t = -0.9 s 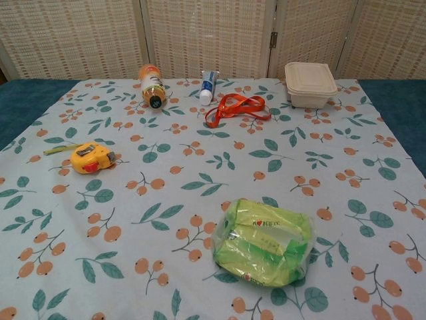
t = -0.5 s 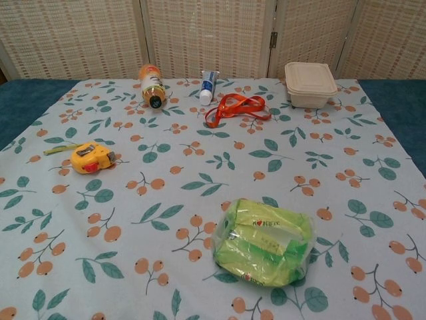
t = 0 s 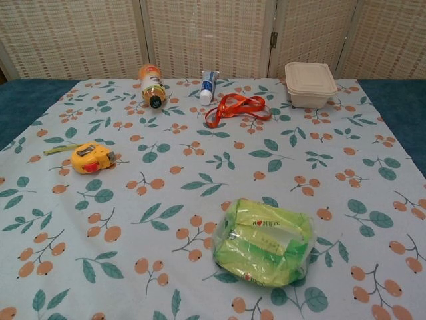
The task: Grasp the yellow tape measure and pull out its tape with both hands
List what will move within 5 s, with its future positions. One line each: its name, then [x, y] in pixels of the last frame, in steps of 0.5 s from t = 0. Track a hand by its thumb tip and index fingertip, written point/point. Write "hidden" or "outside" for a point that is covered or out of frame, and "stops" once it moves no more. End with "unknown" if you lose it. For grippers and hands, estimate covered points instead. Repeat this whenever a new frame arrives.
yellow tape measure: [91, 157] [91, 157] [91, 157] [91, 158] [89, 159] [87, 162] [89, 162] [115, 145] [154, 126] [194, 116] [212, 118]
left robot hand: outside [0, 120]/[41, 76] [60, 159]/[103, 114] [75, 168]/[115, 136] [66, 173]/[101, 144] [68, 176]/[101, 150] [74, 176]/[102, 149] [102, 162]/[125, 129] [142, 147]/[162, 107] [183, 140]/[202, 95] [201, 143]/[219, 97]
right robot hand: outside outside outside outside outside outside outside outside [386, 82]/[368, 51] [303, 102]/[284, 81] [272, 110]/[258, 94]

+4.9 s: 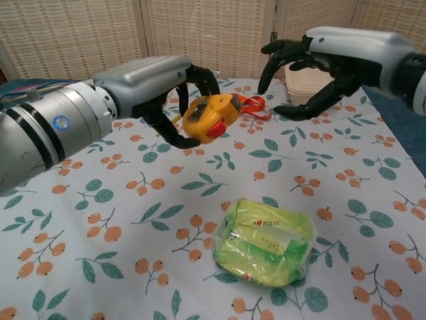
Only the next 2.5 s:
yellow tape measure: [210, 118] [220, 120] [221, 121] [216, 124] [212, 130] [186, 129]
left robot hand: [199, 142]/[217, 97] [208, 145]/[226, 98] [209, 146]/[229, 99] [206, 148]/[224, 103] [200, 153]/[219, 111] [176, 152]/[194, 111]
right robot hand: [274, 109]/[260, 93] [263, 114]/[251, 99] [257, 117]/[248, 104] [258, 119]/[258, 115] [254, 123]/[254, 118] [264, 119]/[265, 115]

